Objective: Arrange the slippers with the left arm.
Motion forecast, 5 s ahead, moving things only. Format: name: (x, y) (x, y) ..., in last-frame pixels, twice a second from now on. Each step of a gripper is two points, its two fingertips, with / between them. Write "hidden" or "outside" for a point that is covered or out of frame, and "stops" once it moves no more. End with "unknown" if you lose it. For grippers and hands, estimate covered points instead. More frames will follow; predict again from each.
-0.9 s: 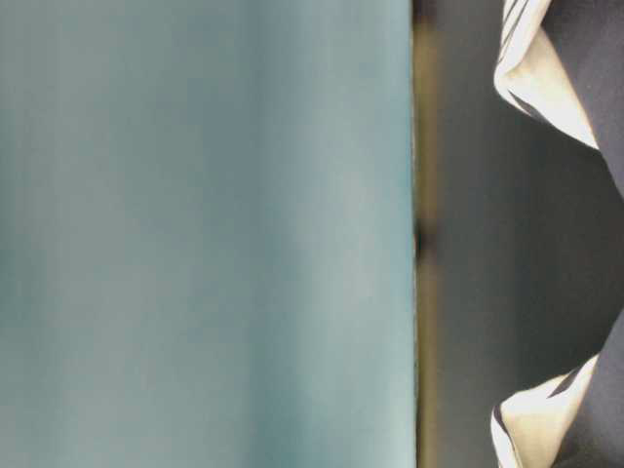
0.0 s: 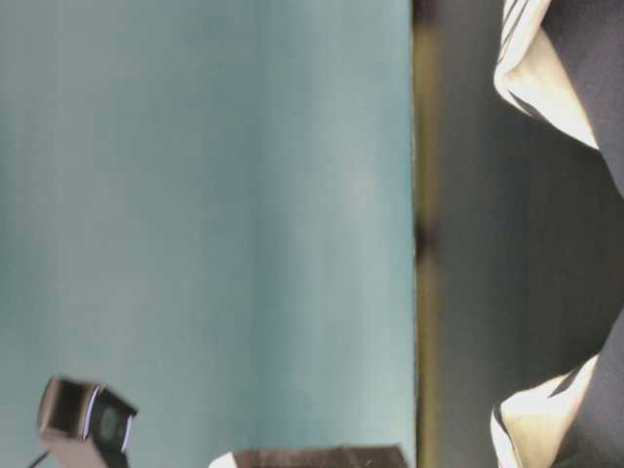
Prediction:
striped slipper: (575, 419) (575, 419) (575, 419) (567, 436) (438, 385) (459, 350) (492, 333) (531, 333) (549, 326) stops
black robot gripper: (402, 452)/(409, 466) (524, 466)/(517, 466) (565, 460)/(563, 466) (531, 466)/(529, 466) (397, 360)/(395, 365) (415, 320)/(413, 326) (443, 303)/(441, 309) (471, 307)/(469, 314) (487, 310)/(474, 322) (489, 181)/(434, 168) (516, 54)/(444, 19)

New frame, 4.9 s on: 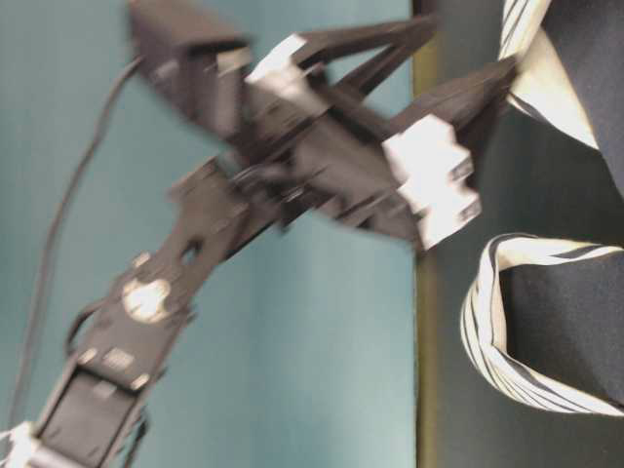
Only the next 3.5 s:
striped slipper: (573, 66) (558, 77) (511, 85) (385, 90) (397, 119) (410, 142) (427, 146) (437, 148)
black robot gripper: (517, 60)/(438, 21) (511, 28)/(470, 9) (476, 21)/(467, 18) (368, 97)/(366, 93) (385, 129)/(383, 126) (401, 155)/(399, 153) (416, 157)/(414, 155) (425, 159)/(423, 157)

